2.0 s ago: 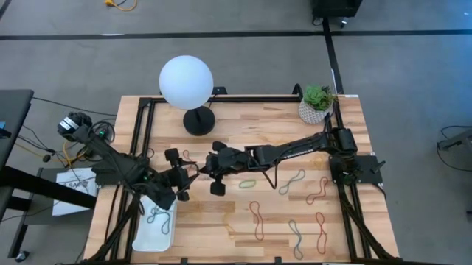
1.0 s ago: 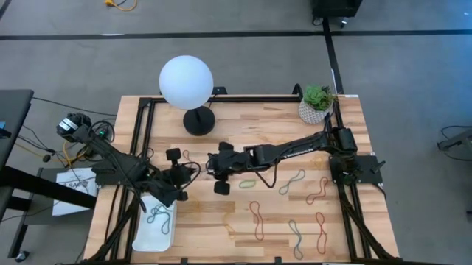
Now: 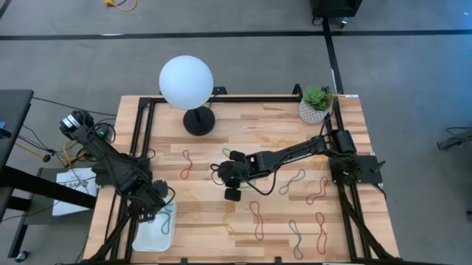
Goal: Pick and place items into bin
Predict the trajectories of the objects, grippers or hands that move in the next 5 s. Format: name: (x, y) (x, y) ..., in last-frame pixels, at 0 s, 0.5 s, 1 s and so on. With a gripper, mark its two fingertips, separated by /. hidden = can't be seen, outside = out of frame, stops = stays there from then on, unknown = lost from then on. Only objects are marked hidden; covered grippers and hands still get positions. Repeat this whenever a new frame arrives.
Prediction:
teal rubber band: (292, 182) (292, 182) (292, 182) (292, 182) (292, 182) hidden (292, 182) (291, 182) (281, 181) (251, 177) (250, 177)
robot's left gripper: (150, 203)/(150, 203) (156, 200)/(156, 201) (157, 196)/(158, 201) (158, 196)/(159, 200) (167, 193)/(166, 197) (174, 182)/(174, 186) (176, 180)/(176, 184) (176, 180)/(175, 184) (179, 178)/(179, 183) (193, 171)/(194, 175) (225, 164)/(226, 170)
robot's right gripper: (224, 181)/(224, 177) (223, 181)/(224, 177) (223, 181)/(224, 177) (258, 179)/(259, 174) (290, 188)/(290, 183) (288, 186)/(290, 182) (291, 182)/(292, 178) (292, 181)/(293, 177) (286, 178)/(286, 178) (250, 169)/(250, 169) (248, 164)/(248, 164)

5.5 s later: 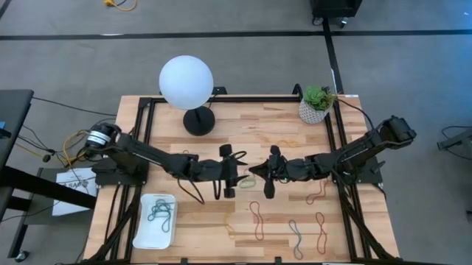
teal rubber band: (249, 177) (248, 177) (223, 177) (182, 181) (163, 200) (164, 200) (160, 204) (156, 208) stops
robot's left gripper: (248, 165)/(249, 175) (249, 169)/(249, 170) (230, 167)/(230, 167) (170, 186)/(170, 187) (147, 199)/(147, 199) (154, 201)/(154, 201) (150, 202)/(150, 202) (143, 210)/(143, 210) (150, 205)/(150, 205) (153, 198)/(153, 201) (159, 192)/(159, 196)
robot's right gripper: (249, 169)/(249, 169) (250, 170)/(250, 169) (252, 173)/(253, 169) (255, 173)/(256, 169) (255, 173)/(256, 169) (254, 169)/(256, 165) (254, 169)/(256, 166) (254, 170)/(256, 166) (254, 170)/(256, 166) (254, 170)/(256, 166) (267, 189)/(268, 186)

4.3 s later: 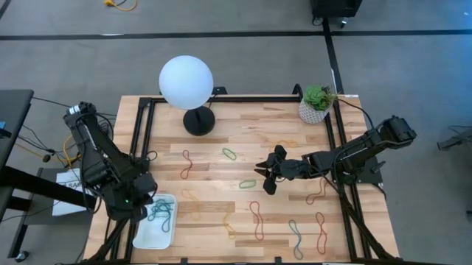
robot's left gripper: (153, 202)/(153, 203) (158, 193)/(158, 197) (162, 188)/(163, 192) (168, 181)/(168, 184) (168, 181)/(168, 185) (168, 181)/(168, 185) (168, 181)/(169, 184) (168, 180)/(169, 184) (168, 181)/(169, 184) (170, 177)/(171, 181) (185, 168)/(186, 171)
robot's right gripper: (254, 170)/(256, 166) (257, 178)/(257, 174) (291, 207)/(293, 205) (294, 232)/(296, 230) (292, 225)/(294, 223) (293, 224)/(295, 222) (298, 222)/(300, 219) (297, 224)/(299, 221) (294, 223)/(296, 220) (291, 221)/(291, 221) (243, 180)/(243, 180)

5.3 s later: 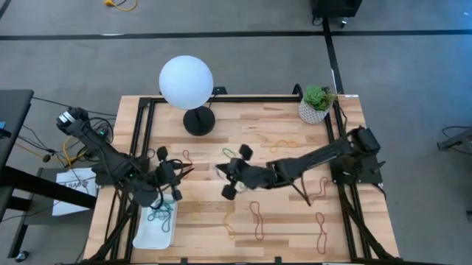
teal rubber band: (221, 174) (203, 166) (201, 167) (197, 171) (183, 184) (170, 197) (159, 207) (162, 209) stops
robot's left gripper: (193, 165)/(194, 168) (199, 158)/(201, 161) (200, 156)/(202, 159) (200, 155)/(201, 158) (200, 157)/(200, 157) (189, 188)/(189, 188) (156, 205)/(156, 205) (158, 202)/(158, 204) (164, 198)/(163, 201) (171, 188)/(170, 191) (169, 187)/(169, 191)
robot's right gripper: (217, 167)/(217, 167) (204, 159)/(204, 159) (202, 153)/(202, 153) (197, 159)/(197, 159) (200, 164)/(200, 162) (220, 179)/(222, 174) (219, 181)/(221, 176) (219, 181)/(221, 176) (221, 176)/(222, 171) (273, 174)/(276, 169) (307, 158)/(310, 154)

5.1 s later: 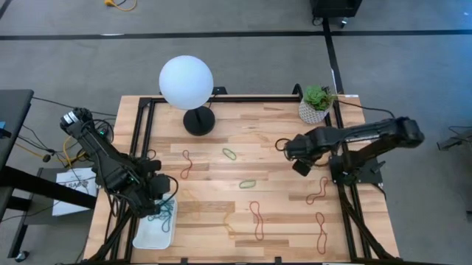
yellow rubber band: (319, 161) (319, 161) (318, 161) (317, 161) (292, 168) (250, 178) (227, 179) (223, 178) stops
robot's left gripper: (169, 187)/(169, 191) (171, 185)/(171, 188) (171, 185)/(171, 188) (171, 185)/(171, 188) (173, 183)/(173, 186) (184, 179)/(185, 182) (211, 176)/(212, 182) (225, 167)/(227, 176) (225, 173)/(225, 180) stops
robot's right gripper: (307, 159)/(311, 154) (313, 165)/(315, 161) (311, 168)/(313, 164) (310, 168)/(312, 165) (307, 163)/(307, 163) (249, 173)/(249, 173) (224, 173)/(224, 173) (221, 172)/(221, 172) (223, 167)/(223, 167) stops

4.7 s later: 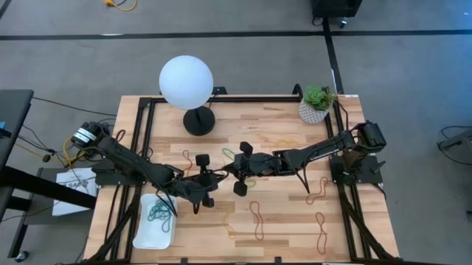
yellow rubber band: (223, 176) (223, 176) (223, 175) (223, 175) (220, 176) hidden hidden hidden hidden (162, 221) (162, 221)
robot's left gripper: (225, 176)/(225, 177) (224, 175)/(225, 178) (220, 169)/(222, 175) (220, 161)/(222, 167) (219, 165)/(219, 165) (194, 173)/(194, 173) (153, 211)/(153, 211) (151, 216)/(151, 216) (153, 215)/(153, 215) (156, 209)/(156, 213) (163, 203)/(162, 208)
robot's right gripper: (222, 168)/(222, 168) (222, 168)/(222, 168) (223, 166)/(223, 166) (222, 168)/(222, 168) (223, 169)/(224, 168) (239, 180)/(240, 175) (239, 185)/(241, 180) (239, 185)/(241, 180) (239, 185)/(240, 180) (239, 185)/(240, 180) (230, 193)/(231, 188)

